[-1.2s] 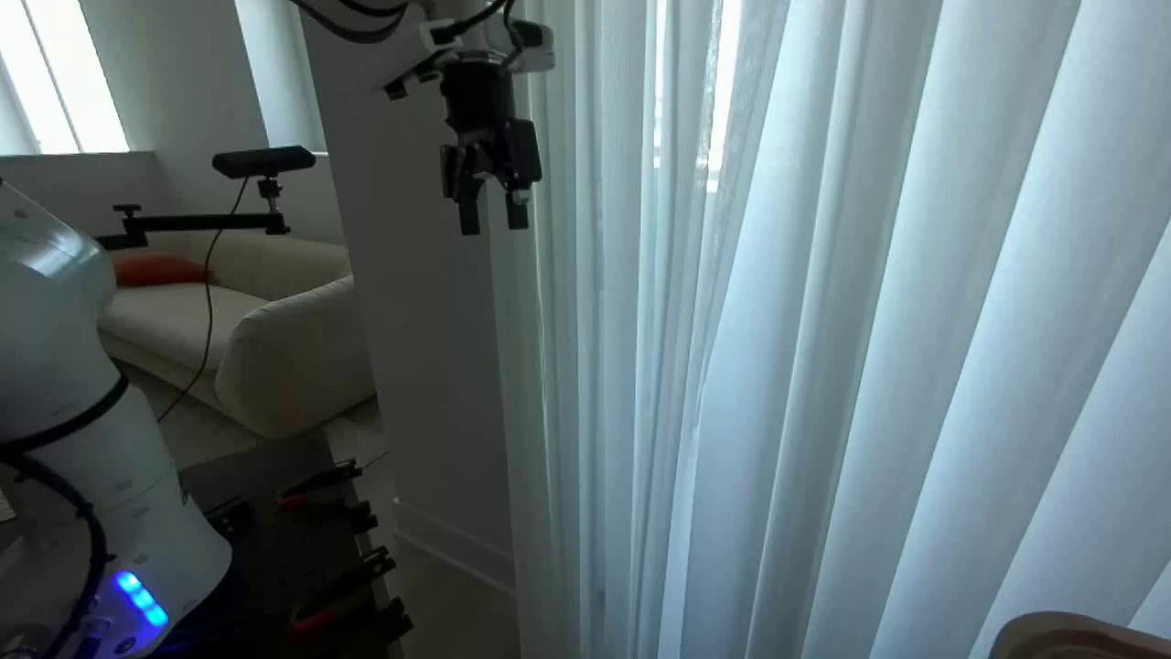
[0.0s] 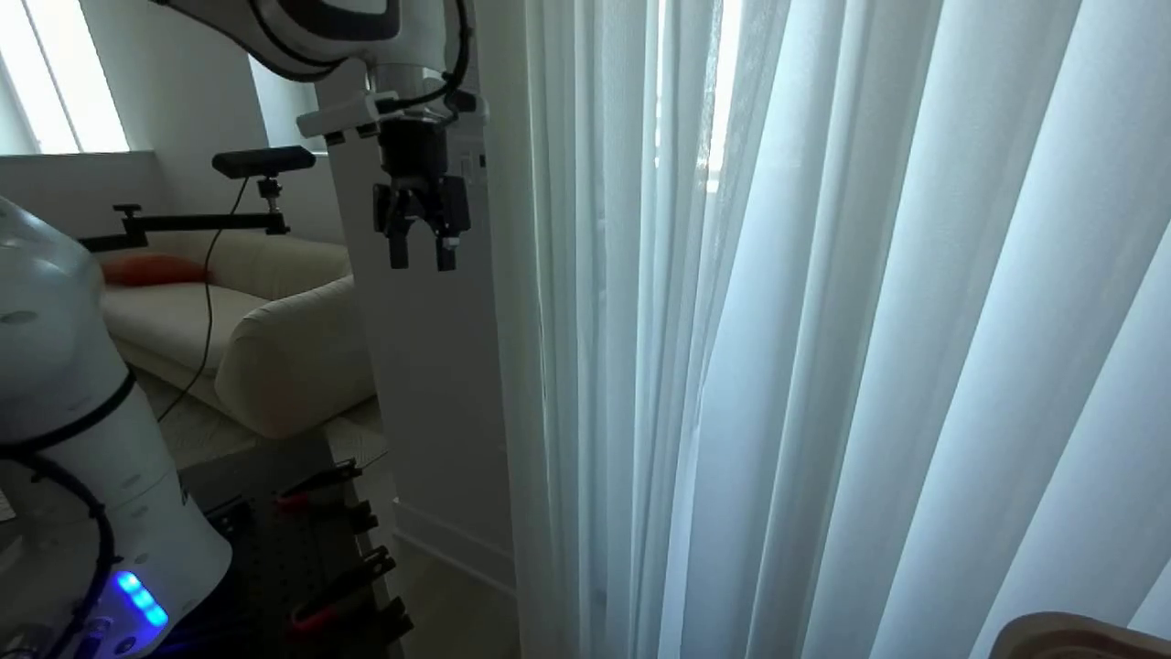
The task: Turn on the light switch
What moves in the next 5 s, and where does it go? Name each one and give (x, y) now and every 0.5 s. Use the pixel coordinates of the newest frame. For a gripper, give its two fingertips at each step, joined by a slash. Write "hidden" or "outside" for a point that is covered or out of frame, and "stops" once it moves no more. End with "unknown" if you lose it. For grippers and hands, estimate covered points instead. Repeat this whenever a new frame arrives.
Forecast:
gripper: (447, 271)/(403, 268) (403, 263)/(358, 259) (394, 232)/(352, 236) (391, 211)/(350, 218) (398, 198)/(358, 206) (402, 182)/(364, 191) (404, 183)/(365, 190) (405, 184)/(366, 192) (423, 160)/(387, 174) (438, 169)/(418, 177) (444, 175)/(444, 175)

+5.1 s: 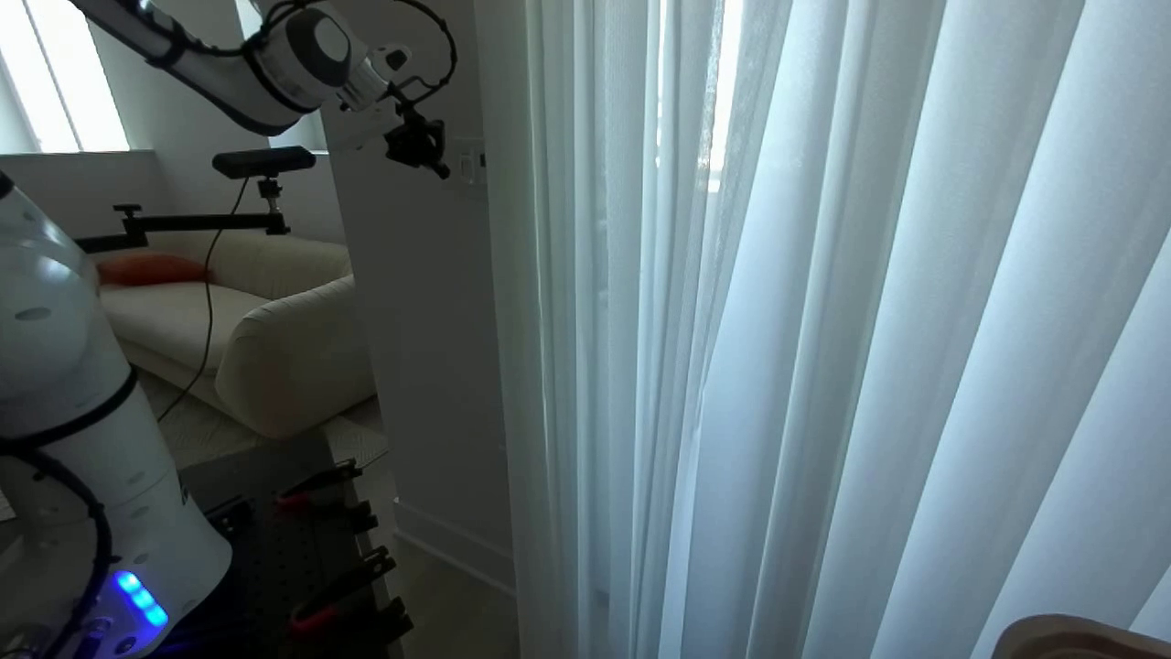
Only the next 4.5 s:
gripper: (447, 175)/(447, 175) (464, 178)/(463, 178) (470, 182)/(470, 182) (471, 183)/(470, 183) (471, 183)/(470, 183) (437, 203)/(436, 204) (377, 189)/(374, 189) (400, 151)/(373, 155) (468, 144)/(415, 147) unknown

